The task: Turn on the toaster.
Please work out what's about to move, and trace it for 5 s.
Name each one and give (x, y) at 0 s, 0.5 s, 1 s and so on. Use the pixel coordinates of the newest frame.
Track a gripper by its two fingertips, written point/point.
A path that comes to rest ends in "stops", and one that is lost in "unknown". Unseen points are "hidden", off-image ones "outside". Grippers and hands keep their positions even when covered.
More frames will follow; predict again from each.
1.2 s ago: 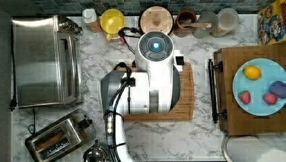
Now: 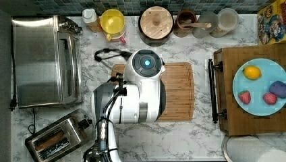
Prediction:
gripper: (134, 84)/(130, 83) (119, 94)/(114, 94) (110, 109)/(106, 110) (92, 120)/(88, 121) (85, 123)/(81, 124) (88, 121)/(84, 122) (87, 124)/(83, 126) (87, 123)/(83, 125) (90, 121)/(86, 122) stops

